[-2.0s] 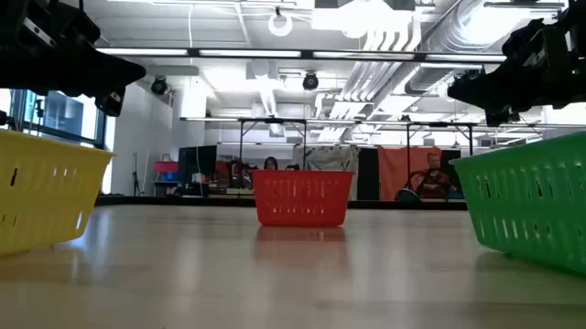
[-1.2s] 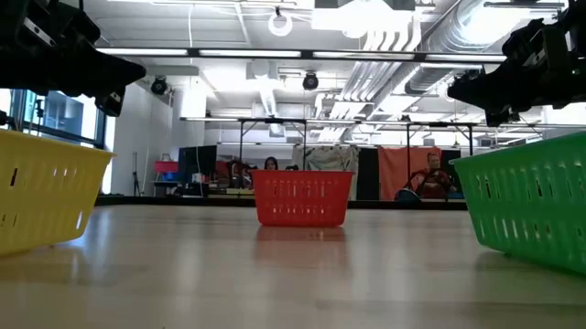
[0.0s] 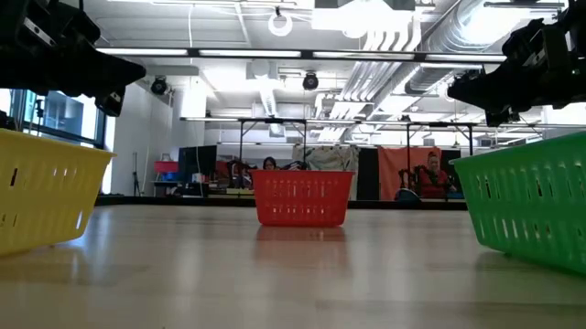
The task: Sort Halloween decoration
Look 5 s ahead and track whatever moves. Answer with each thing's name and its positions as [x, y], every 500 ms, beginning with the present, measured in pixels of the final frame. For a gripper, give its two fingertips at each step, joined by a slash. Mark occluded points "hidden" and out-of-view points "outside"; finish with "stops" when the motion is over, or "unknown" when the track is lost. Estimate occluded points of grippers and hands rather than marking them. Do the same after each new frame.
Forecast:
robot's right gripper: [447, 95]/[447, 95] [447, 95]/[447, 95] [447, 95]/[447, 95] [446, 80]/[446, 80] [442, 44]/[442, 47] [424, 61]/[430, 71] [568, 124]/[582, 128] [557, 183]/[573, 186] [538, 191]/[556, 193] [535, 204]/[559, 205] [547, 211]/[567, 210]

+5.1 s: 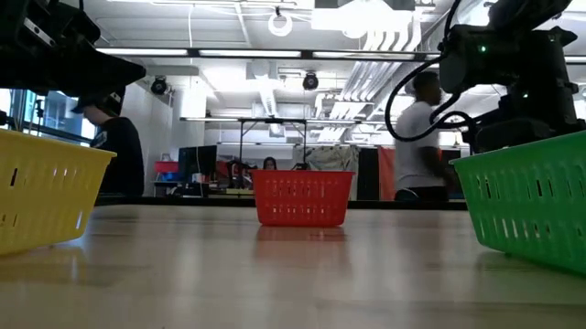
small orange ornament: hidden hidden hidden hidden hidden hidden hidden [480, 130] hidden hidden [309, 51]
robot's right gripper: [548, 214]/[568, 212] [553, 228]/[573, 224] [551, 228]/[567, 224] [556, 227]/[564, 225] [565, 216]/[572, 215] [531, 179]/[539, 182] [480, 132]/[485, 141] [416, 88]/[420, 99] outside outside [310, 36]/[312, 44]

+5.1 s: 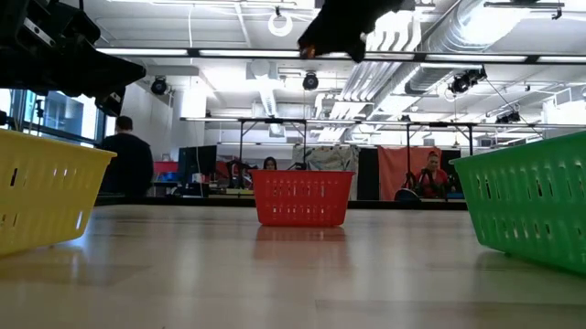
robot's left gripper: [145, 74]/[145, 74] [145, 74]/[145, 74] [145, 74]/[145, 74] [145, 74]/[145, 74] [146, 73]/[146, 73] [146, 40]/[146, 40] [149, 44]/[149, 44] [157, 49]/[156, 46] [95, 110]/[100, 96] outside outside
robot's right gripper: [301, 53]/[303, 60] [301, 170]/[303, 172] [301, 183]/[303, 185] [306, 180]/[309, 184] [306, 68]/[310, 84] [350, 19]/[354, 43] [391, 84]/[399, 114] [380, 70]/[388, 100] [378, 70]/[386, 98] [380, 74]/[388, 102] [380, 77]/[389, 104]

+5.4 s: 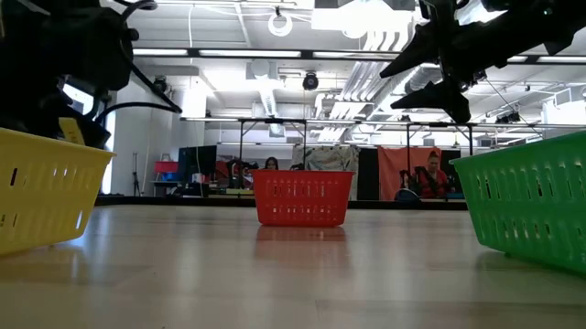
robot's left gripper: outside outside outside outside outside outside outside outside outside [164, 61]/[161, 48] [288, 7]/outside
robot's right gripper: [380, 78]/[390, 105] [380, 78]/[390, 105] [380, 79]/[390, 106] [380, 79]/[390, 106] [380, 79]/[390, 106] [381, 80]/[391, 107] [381, 81]/[391, 108] [381, 81]/[391, 108] [382, 83]/[392, 110] [379, 76]/[389, 104] outside/[373, 3]

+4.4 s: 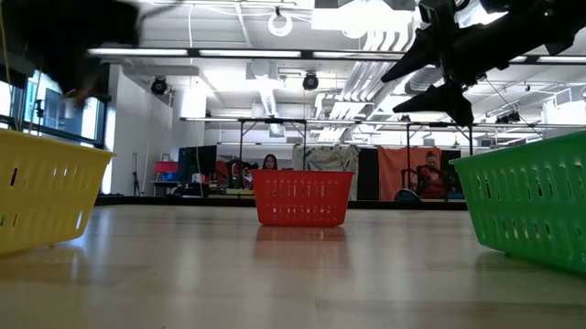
robot's left gripper: [102, 100]/[98, 89] outside [319, 15]/[321, 6] [318, 23]/[320, 14] [302, 79]/[303, 75] [302, 186]/[302, 186] [297, 204]/[297, 204] [290, 191]/[291, 190] [300, 61]/[305, 46] [268, 26]/outside [263, 29]/[265, 3]
robot's right gripper: [381, 82]/[392, 109] outside/[371, 19] outside/[369, 4] outside/[368, 15] outside/[370, 20] [368, 11]/[373, 28] [369, 21]/[375, 37] [369, 20]/[375, 39] [367, 7]/[372, 28] outside/[364, 19] outside/[350, 25]

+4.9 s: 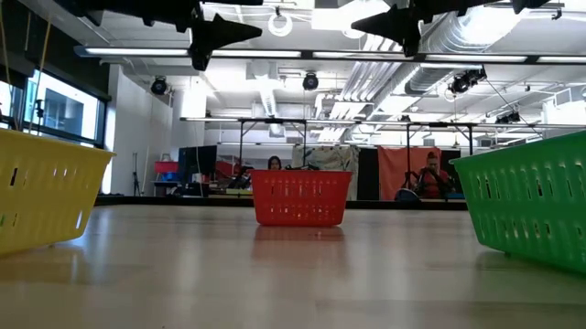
robot's left gripper: [263, 31]/[264, 4] [263, 31]/[265, 7] [263, 33]/[265, 9] [263, 33]/[265, 9] [261, 40]/[263, 16] [260, 42]/[263, 19] [259, 45]/[262, 22] [259, 46]/[262, 23] stops
robot's right gripper: outside/[350, 25] [410, 63]/[424, 96] [562, 196]/outside [554, 218]/outside [547, 222]/outside [562, 218]/outside [559, 220]/outside [526, 217]/[572, 223] [568, 223]/outside [579, 240]/outside outside

